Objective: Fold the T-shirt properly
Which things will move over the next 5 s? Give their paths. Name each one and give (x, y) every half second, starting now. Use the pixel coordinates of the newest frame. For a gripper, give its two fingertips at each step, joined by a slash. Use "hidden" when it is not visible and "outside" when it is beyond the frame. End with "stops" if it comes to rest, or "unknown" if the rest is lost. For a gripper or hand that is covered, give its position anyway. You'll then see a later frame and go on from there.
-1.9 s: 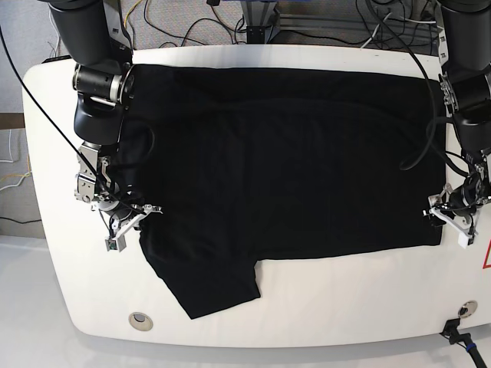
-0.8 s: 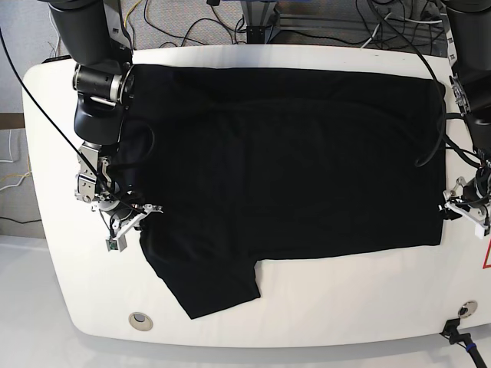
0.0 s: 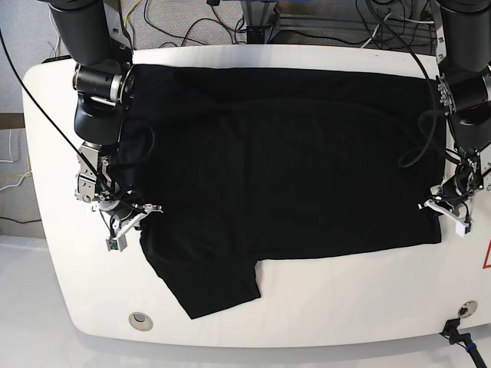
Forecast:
black T-shirt: (271, 173) (271, 178) (267, 165) (255, 147) (247, 135) (244, 129) stops
robot's left gripper: (432, 217)/(431, 218) (433, 225)/(432, 226) (448, 229)/(447, 229) (450, 202)/(449, 202) (439, 177)/(438, 177) (443, 169)/(443, 169) (455, 174)/(440, 171) (457, 180)/(442, 177) (457, 182)/(442, 179) (454, 178)/(439, 175) (452, 177)/(437, 175)
robot's right gripper: (145, 229)/(144, 229) (148, 248)/(147, 248) (122, 238)/(120, 238) (103, 194)/(102, 194) (93, 159)/(92, 158) (95, 150)/(94, 150) (103, 152)/(88, 150) (86, 174)/(70, 172) (104, 217)/(88, 215) (138, 231)/(124, 228) (153, 219)/(146, 219)

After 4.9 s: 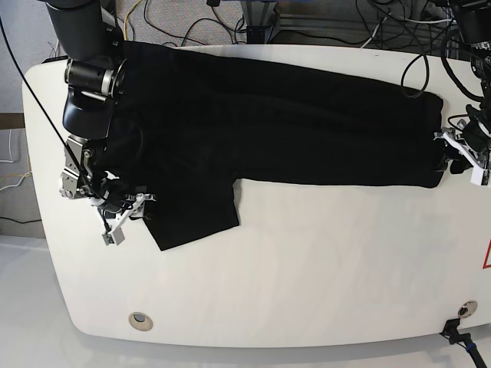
black T-shirt: (242, 129) (244, 127) (246, 124) (250, 121) (255, 118) stops
robot's left gripper: (452, 177)/(437, 174) (450, 175)/(435, 173) (451, 176)/(435, 173) (448, 173)/(433, 170) (448, 174)/(433, 171) (447, 172)/(432, 169) (449, 172)/(434, 169) (444, 169)/(431, 166) (443, 168)/(430, 164) stops
robot's right gripper: (155, 221)/(140, 220) (158, 223)/(157, 223) (164, 186)/(163, 186) (174, 152)/(174, 153) (182, 128)/(181, 129) (183, 126)/(176, 131) (182, 139)/(173, 147) (178, 144)/(168, 152) (183, 135)/(174, 143) (191, 132)/(181, 141) (163, 171)/(151, 178)

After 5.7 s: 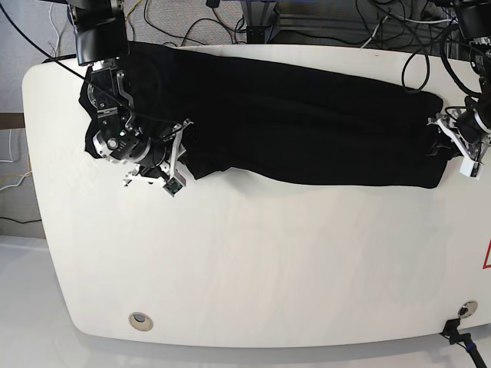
robot's left gripper: (439, 163)/(426, 159) (440, 163)/(426, 159) (440, 161)/(426, 157) (440, 163)/(426, 159) (438, 160)/(424, 156) (438, 162)/(424, 158) (440, 155)/(427, 151) stops
robot's right gripper: (186, 167)/(176, 175) (178, 169)/(178, 169) (187, 152)/(187, 153) (215, 126)/(214, 126) (214, 94)/(214, 95) (228, 84)/(224, 89) (210, 92)/(202, 100) (197, 121)/(188, 130) (191, 148)/(182, 157) (155, 164)/(145, 172) (161, 165)/(151, 173)

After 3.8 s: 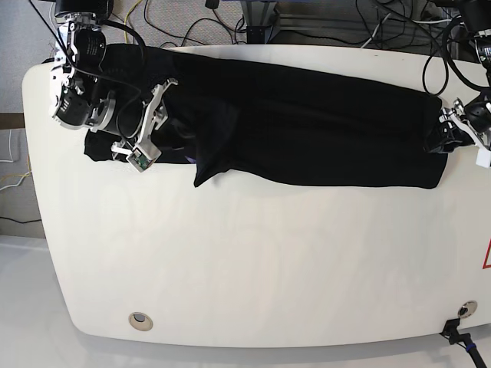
robot's left gripper: (439, 157)/(429, 155) (440, 156)/(430, 155) (438, 153)/(427, 152) (440, 153)/(428, 152) (437, 148)/(425, 147) (429, 144)/(419, 145) (430, 141)/(418, 142) (432, 137)/(420, 137) (450, 145)/(438, 147) (448, 145)/(437, 147) (446, 143)/(434, 144)
robot's right gripper: (195, 136)/(186, 146) (156, 167)/(146, 175) (157, 167)/(147, 174) (167, 161)/(157, 167) (182, 160)/(171, 166) (184, 155)/(173, 161) (191, 152)/(182, 158) (179, 150)/(179, 150) (176, 150)/(176, 150) (184, 142)/(173, 151) (181, 148)/(170, 158)

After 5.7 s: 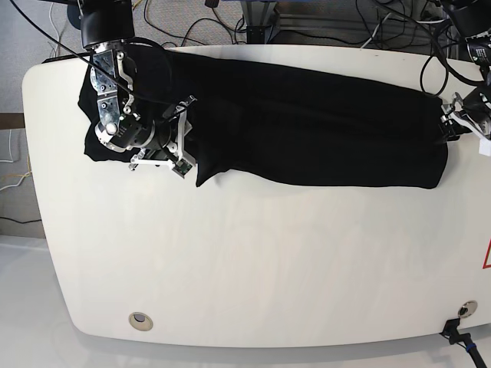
black T-shirt: (256, 120) (256, 120) (256, 120) (256, 120) (269, 121) (301, 122) (326, 124) (316, 126) (305, 126) stops
robot's left gripper: (447, 145)/(435, 147) (439, 136)/(428, 139) (431, 133)/(423, 135) (419, 132)/(418, 133) (430, 143)/(429, 143) (442, 143)/(441, 143) (472, 180)/(471, 180) (417, 170)/(416, 170) (377, 154)/(376, 154) (356, 127)/(355, 126) (352, 125)/(351, 124)
robot's right gripper: (194, 142)/(183, 152) (194, 141)/(183, 151) (194, 140)/(183, 150) (194, 141)/(183, 151) (194, 141)/(183, 151) (180, 156)/(168, 165) (166, 170)/(155, 177) (170, 172)/(159, 179) (171, 171)/(160, 177) (172, 175)/(162, 182) (178, 160)/(168, 167)

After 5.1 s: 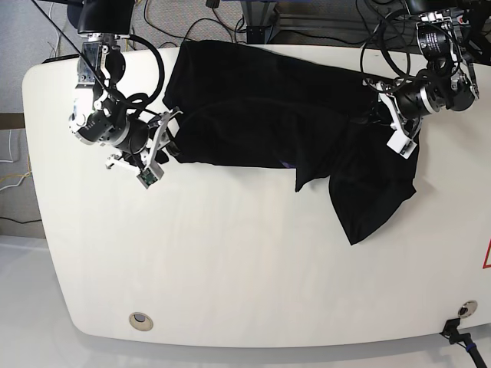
black T-shirt: (304, 126) (304, 126) (293, 118) stops
robot's left gripper: (352, 125)/(351, 124) (352, 123)/(350, 122) (332, 106)/(330, 105) (335, 107)/(330, 101) (336, 110)/(331, 104) (328, 107)/(322, 101) (294, 73)/(290, 66) (360, 181)/(348, 167) (396, 217)/(371, 202) (365, 206)/(343, 194) (341, 201)/(341, 200)
robot's right gripper: (178, 158)/(168, 164) (178, 165)/(168, 171) (181, 164)/(171, 171) (190, 161)/(180, 167) (227, 118)/(217, 124) stops

